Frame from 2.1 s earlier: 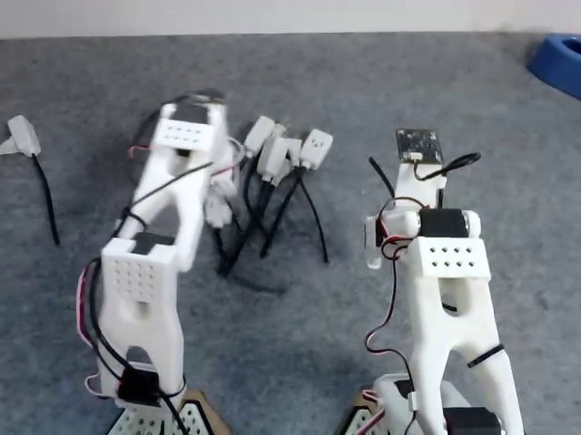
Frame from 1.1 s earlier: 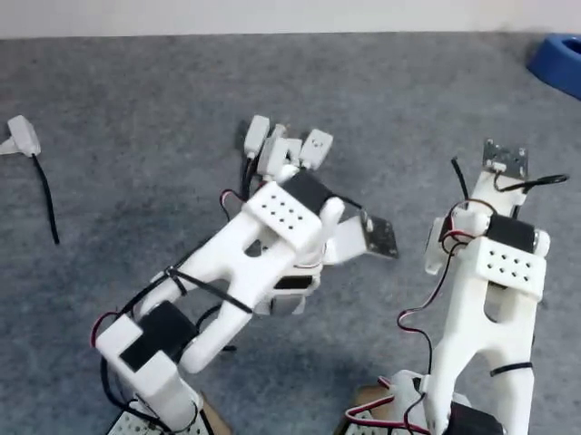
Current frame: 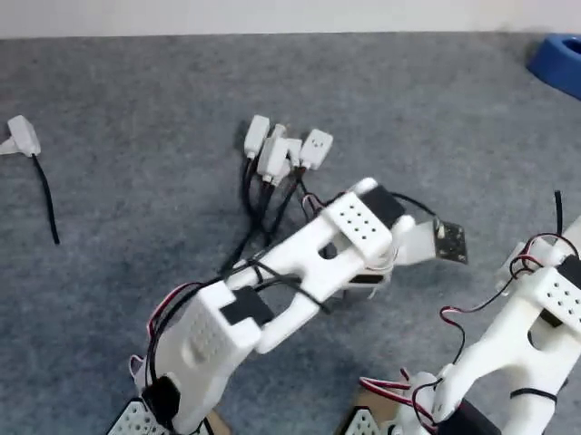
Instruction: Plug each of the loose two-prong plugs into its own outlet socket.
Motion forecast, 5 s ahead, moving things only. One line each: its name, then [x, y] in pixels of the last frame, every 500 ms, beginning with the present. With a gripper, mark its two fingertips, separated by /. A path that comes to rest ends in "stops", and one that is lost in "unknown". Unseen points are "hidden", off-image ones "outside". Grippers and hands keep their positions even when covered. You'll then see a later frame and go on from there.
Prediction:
white outlet socket with black cord: [332, 288] [332, 290] [340, 291] [335, 292] [321, 287] [313, 272] stops
white two-prong plug with black cord: [547, 254] [540, 255] [535, 259] [532, 258] [527, 255] [519, 251] [515, 249] [475, 240] [403, 227] [377, 216] [377, 221]
left gripper: [355, 301]/[357, 274] [355, 304]/[359, 276] [366, 303]/[369, 276] [358, 307]/[361, 278] [342, 304]/[344, 271] [334, 288]/[333, 251] [332, 290]/[330, 249] [303, 240]/[286, 208] [233, 195]/[202, 171] [199, 198]/[164, 173] [200, 206]/[164, 180]
right gripper: [525, 281]/[539, 291] [520, 282]/[535, 292] [517, 286]/[531, 295] [515, 285]/[530, 294] [511, 283]/[526, 291] [504, 278]/[519, 286] [501, 276]/[516, 284] [465, 270]/[481, 274] [403, 260]/[421, 260] [376, 251]/[393, 249] [372, 256]/[389, 254]

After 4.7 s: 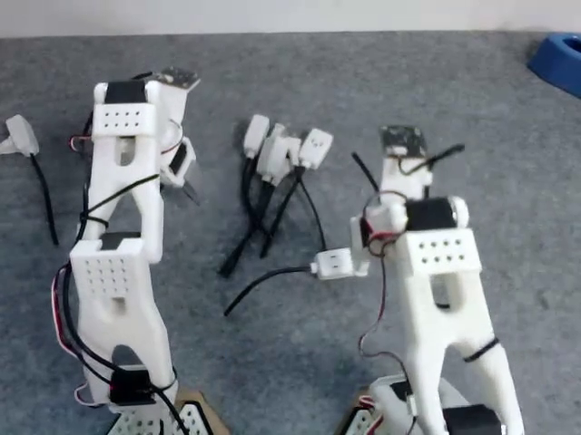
white two-prong plug with black cord: [379, 212] [376, 227] [360, 214] [349, 214] [346, 213] [345, 210] [343, 207] [346, 203] [346, 206] [347, 208] [351, 207]
right gripper: [375, 247]/[392, 246] [370, 262]/[387, 260] [355, 252]/[372, 250] [347, 251]/[364, 249] stops

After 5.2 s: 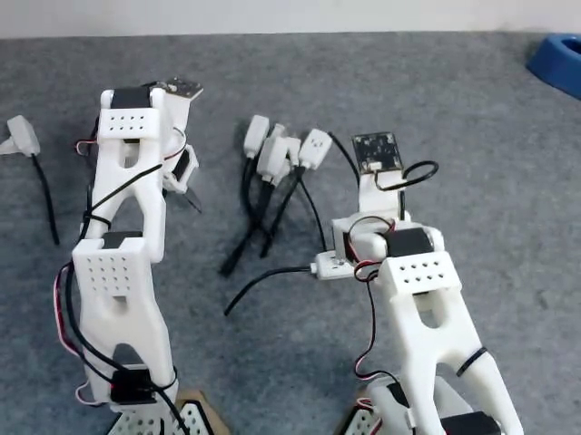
white outlet socket with black cord: [313, 271] [313, 271] [313, 271] [313, 271] [312, 272] [312, 274] [311, 275] [314, 283] [317, 292] [318, 292] [317, 277]
white two-prong plug with black cord: [352, 207] [350, 205] [348, 204] [346, 200] [342, 206] [337, 217] [332, 229] [329, 236] [327, 241] [324, 236] [334, 210]
right gripper: [346, 250]/[363, 248] [345, 250]/[362, 248] [343, 250]/[360, 248] [342, 248]/[360, 247] [340, 253]/[357, 250] [338, 258]/[355, 255] [336, 264]/[353, 260] [337, 270]/[354, 266] [337, 276]/[355, 273] [337, 277]/[356, 274] [337, 275]/[363, 271]

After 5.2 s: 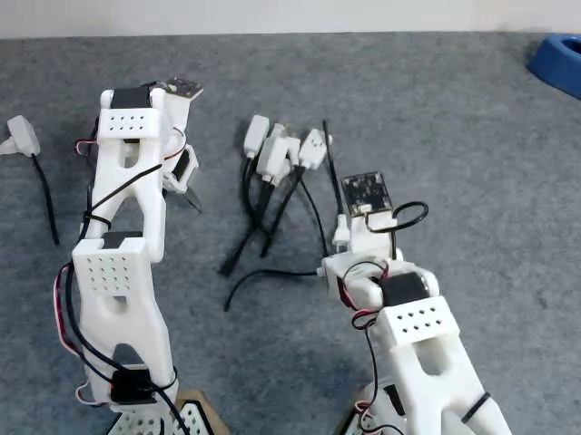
white outlet socket with black cord: [317, 271] [317, 271] [317, 271] [319, 275] [325, 295] stops
white two-prong plug with black cord: [338, 199] [338, 199] [338, 199] [338, 199] [338, 199] [338, 199] [338, 199] [338, 199] [338, 199] [342, 196] [362, 181]
left gripper: [202, 213]/[165, 187] [232, 217]/[201, 189] [313, 240]/[295, 205] [333, 264]/[323, 229] [337, 282]/[330, 243] [266, 233]/[240, 198] [199, 213]/[163, 187] [195, 210]/[159, 184] [193, 210]/[158, 184] [197, 209]/[161, 182] [213, 202]/[179, 175]
right gripper: [338, 275]/[367, 270] [387, 270]/[418, 271] [488, 289]/[513, 304] [480, 302]/[504, 318] [478, 304]/[502, 320] [416, 256]/[446, 258] [356, 215]/[389, 212] [330, 220]/[361, 216] [329, 225]/[357, 222] [336, 233]/[357, 230] [358, 228]/[378, 226]

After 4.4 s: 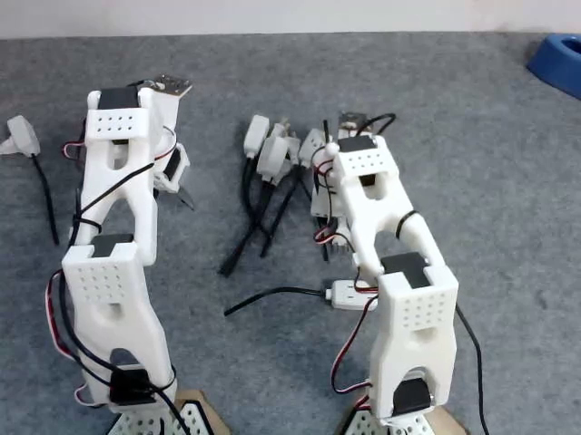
white two-prong plug with black cord: [338, 199] [358, 184] [378, 169] [381, 172] [374, 187] [367, 200] [363, 202] [357, 219] [353, 248] [361, 258] [368, 252]
left gripper: [193, 210]/[158, 184] [210, 203]/[175, 176] [227, 196]/[193, 169] [248, 208]/[213, 182] [271, 233]/[236, 209] [300, 258]/[264, 235] [330, 272]/[294, 248] [328, 266]/[291, 244] [322, 254]/[284, 237] [306, 233]/[265, 219] [277, 205]/[234, 198]
right gripper: [331, 234]/[352, 230] [354, 229]/[374, 227] [376, 225]/[395, 223] [377, 229]/[393, 232] [365, 240]/[375, 250] [354, 249]/[360, 264] [350, 252]/[357, 267] [348, 260]/[358, 272] [349, 273]/[364, 278] [358, 282]/[375, 280] [366, 281]/[384, 278]

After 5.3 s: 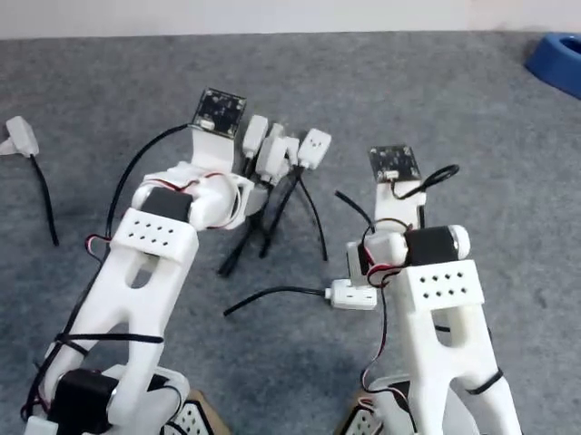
white outlet socket with black cord: [325, 295] [325, 295] [325, 295] [325, 295] [323, 300] [322, 302] [321, 303] [321, 304] [320, 309] stops
white two-prong plug with black cord: [366, 243] [364, 245] [362, 248] [356, 236] [344, 244] [337, 253] [342, 252] [353, 251] [345, 262] [334, 264] [326, 264]
left gripper: [266, 198]/[222, 193] [265, 196]/[221, 192] [264, 195]/[220, 191] [263, 195]/[220, 190] [263, 195]/[220, 190] [250, 185]/[207, 185] [221, 164]/[178, 171] [192, 144]/[149, 156] stops
right gripper: [363, 277]/[380, 275] [361, 279]/[378, 276] [358, 281]/[375, 278] [351, 279]/[368, 277] [346, 285]/[363, 281] [344, 288]/[362, 284] [347, 288]/[364, 285] [350, 289]/[367, 286] [346, 293]/[363, 288] [340, 295]/[356, 288] [338, 295]/[354, 287]

